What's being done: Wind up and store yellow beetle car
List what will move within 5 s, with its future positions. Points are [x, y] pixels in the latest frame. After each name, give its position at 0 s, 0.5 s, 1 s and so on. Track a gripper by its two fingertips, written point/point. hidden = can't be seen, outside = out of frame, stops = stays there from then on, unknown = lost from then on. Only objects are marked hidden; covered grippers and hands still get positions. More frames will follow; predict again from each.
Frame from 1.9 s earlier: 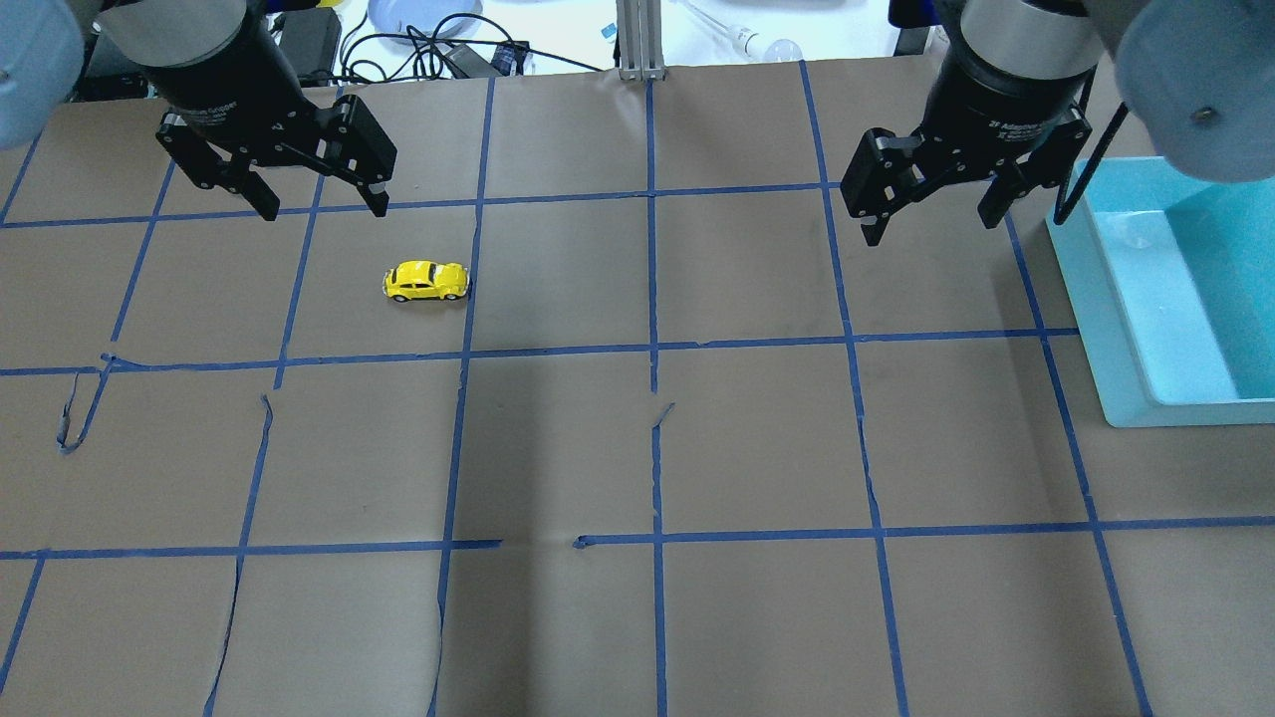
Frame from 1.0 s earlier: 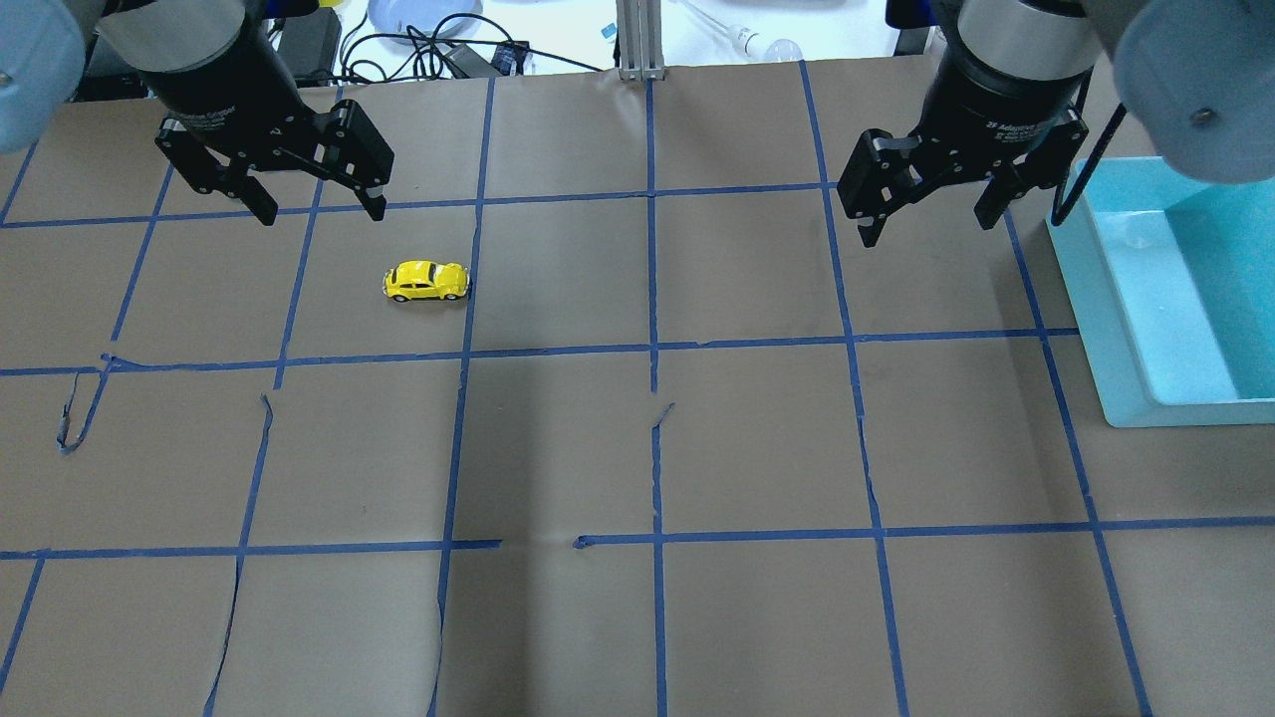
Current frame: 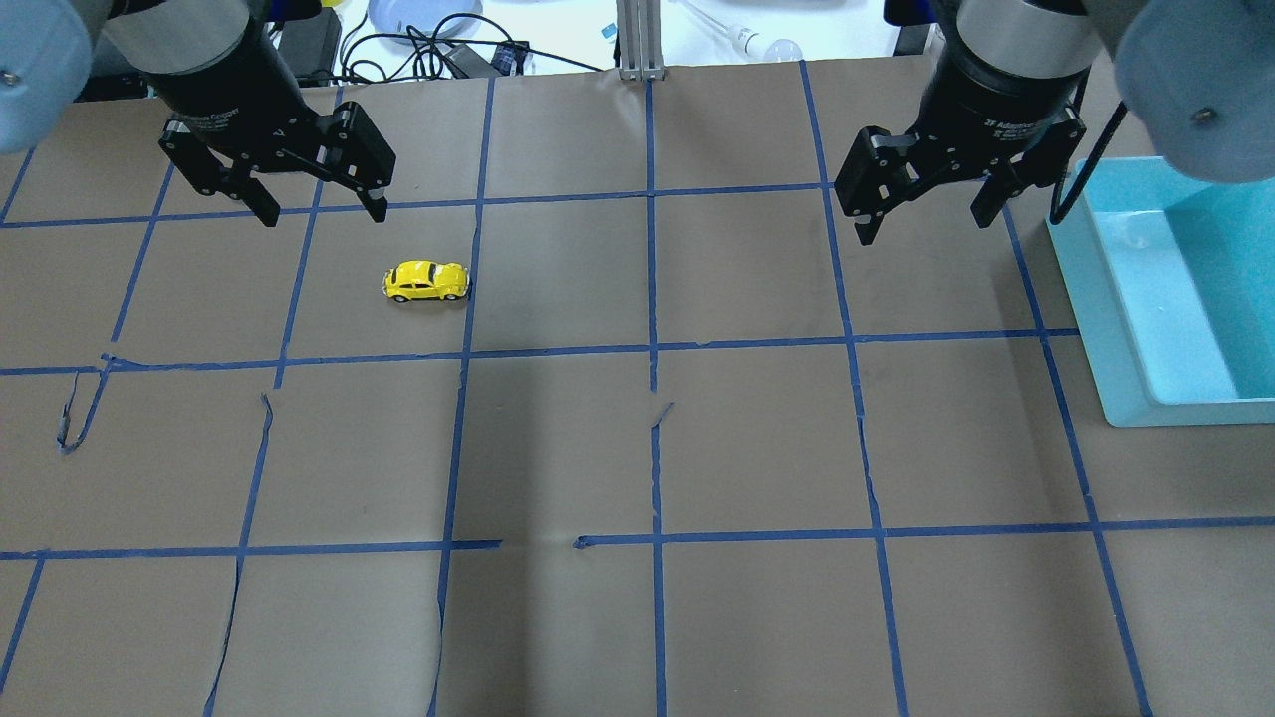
yellow beetle toy car: [426, 281] [426, 281] [426, 281] [426, 281] [426, 281] [426, 281] [426, 281] [426, 281] [426, 281] [426, 279] [448, 266]
robot's left gripper: [280, 220]/[378, 214] [279, 220]/[378, 214] [280, 214]/[377, 204] [287, 220]/[379, 180] [328, 260]/[390, 198] [377, 278]/[410, 214] [399, 287]/[422, 229] [411, 306]/[430, 251] [411, 309]/[428, 255] [419, 291]/[427, 264] [440, 275]/[445, 247]

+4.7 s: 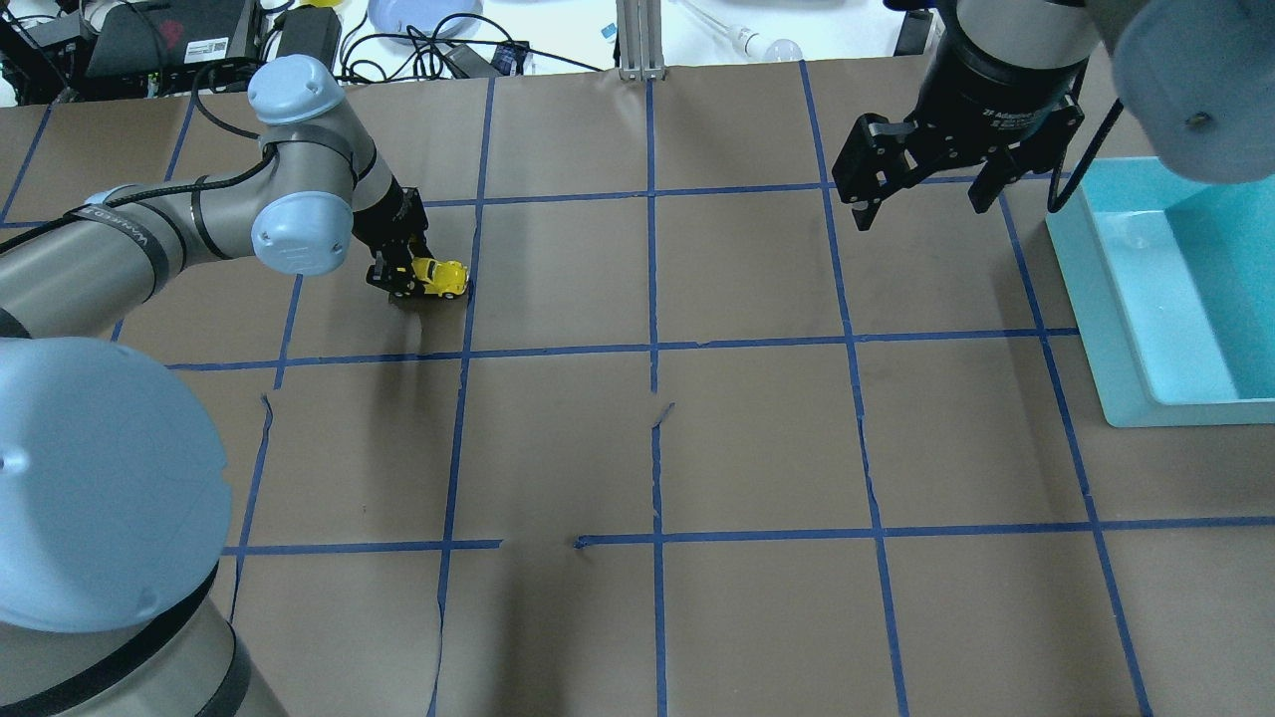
yellow beetle toy car: [426, 279] [457, 265] [464, 285] [466, 291] [461, 291] [432, 291] [423, 293] [406, 293] [400, 293] [392, 292] [411, 290]
robot's left gripper: [421, 285]/[427, 259] [454, 275]/[457, 248] [460, 296]/[463, 270] [462, 301]/[465, 276] [452, 301]/[456, 275] [429, 301]/[433, 276] [415, 304]/[420, 279] [399, 306]/[405, 281] [395, 305]/[402, 280] [384, 305]/[391, 280] [377, 301]/[385, 269]

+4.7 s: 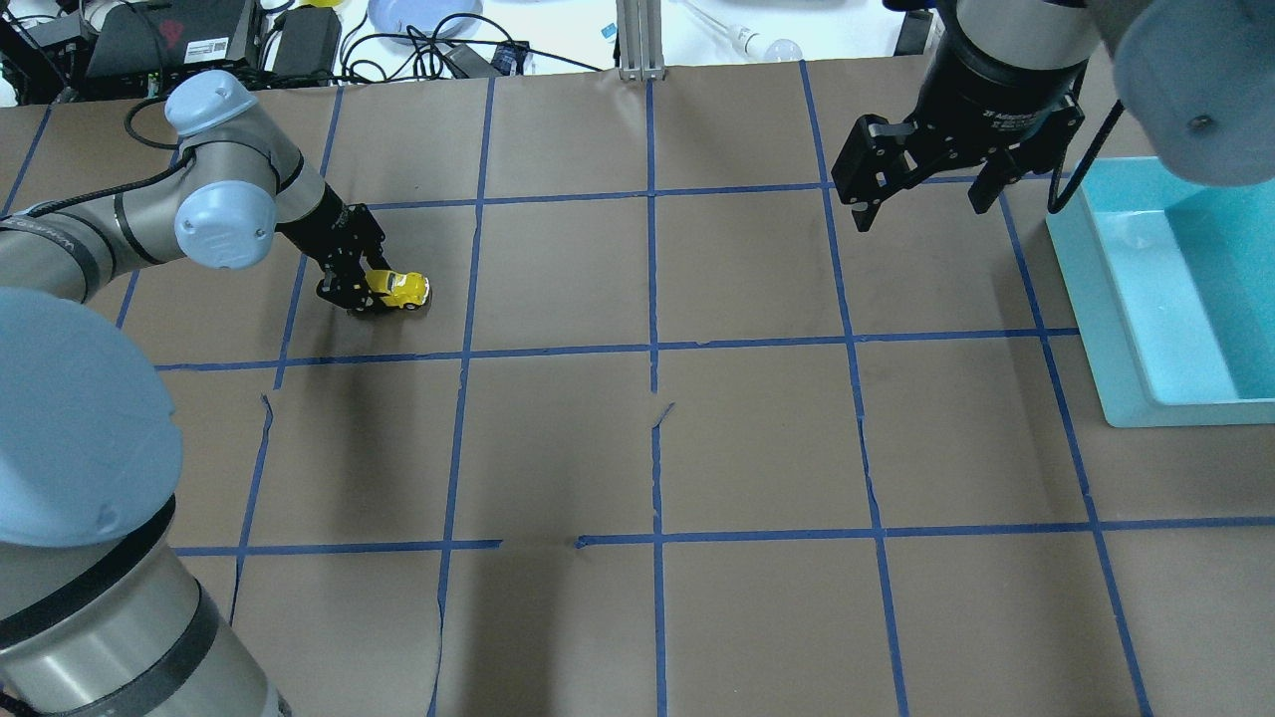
yellow beetle toy car: [386, 291] [428, 289] [606, 287] [800, 285] [929, 281] [1018, 279] stops
robot's left gripper: [381, 306]/[388, 279] [373, 293]/[382, 250] [326, 245]/[357, 190] [235, 198]/[311, 157] [254, 185]/[347, 155] [315, 206]/[411, 192] [290, 216]/[387, 215] [270, 228]/[367, 232] [267, 229]/[365, 233] [267, 234]/[366, 238] [275, 246]/[373, 248]
robot's right gripper: [863, 221]/[970, 205] [863, 221]/[970, 205] [863, 221]/[970, 206] [866, 219]/[972, 202] [859, 231]/[961, 213] [850, 246]/[924, 202] [843, 269]/[893, 215] [871, 359]/[871, 297] [950, 347]/[931, 287] [1015, 306]/[982, 249] [1028, 295]/[1001, 239]

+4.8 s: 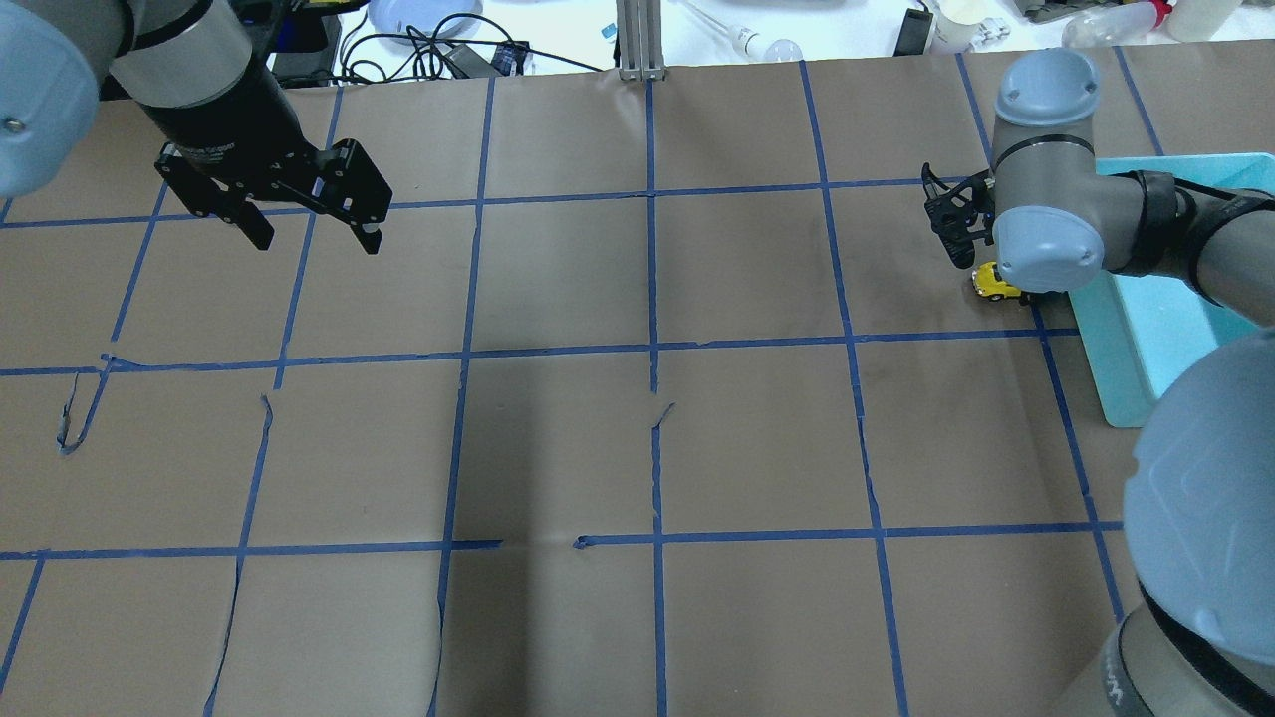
yellow beetle toy car: [1018, 279] [1019, 280] [1020, 280] [1005, 266] [976, 237] [1016, 203] [1084, 202] [1139, 241] [1194, 280] [1183, 291] [1163, 307]
robot's right gripper: [1029, 297]/[997, 241] [1024, 299]/[1005, 242] [1020, 297]/[1007, 252] [1011, 284]/[1003, 258] [970, 244]/[961, 216] [1007, 199]/[997, 169] [1158, 198]/[1145, 168] [1239, 242]/[1222, 213] [1200, 285]/[1186, 258] [1184, 298]/[1171, 272] [1187, 307]/[1164, 262]

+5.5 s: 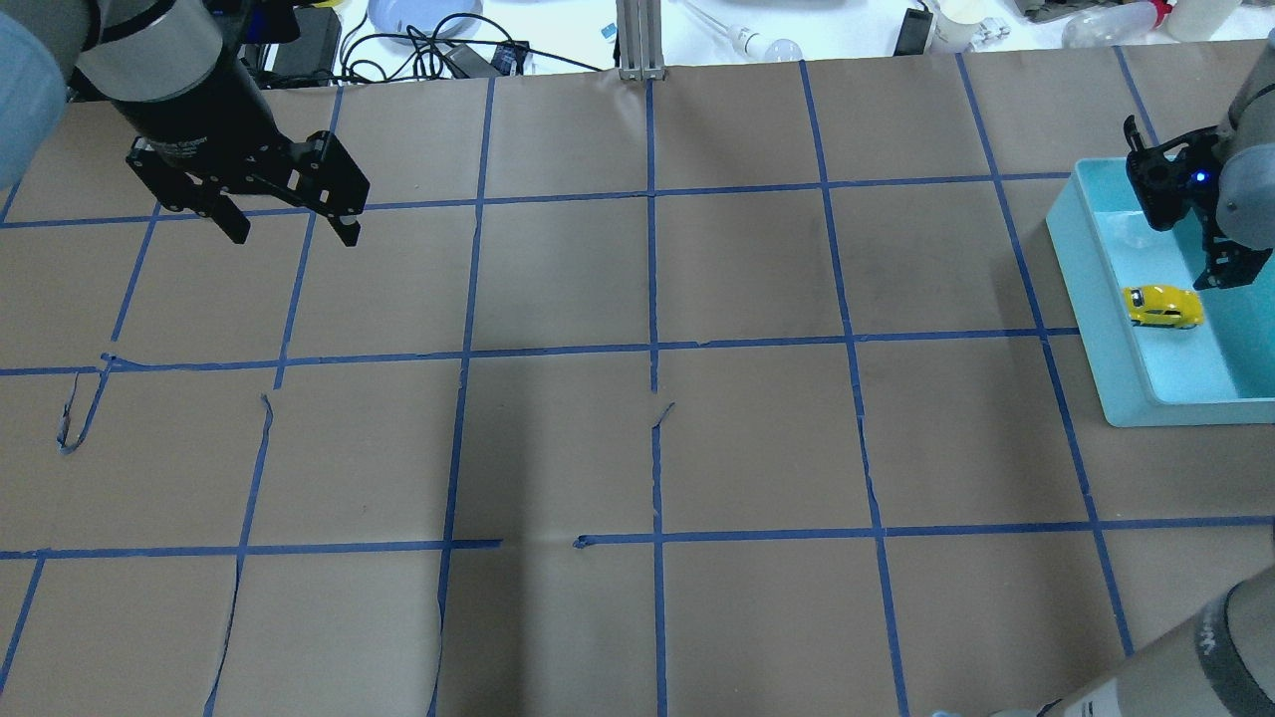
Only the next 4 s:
robot's right gripper: [1204, 284]/[1176, 221] outside/[1253, 152] outside [1241, 172]/[1238, 85] [1001, 171]/[1044, 88] [860, 177]/[944, 114] [834, 164]/[933, 123] [852, 181]/[965, 157] [844, 193]/[956, 173]

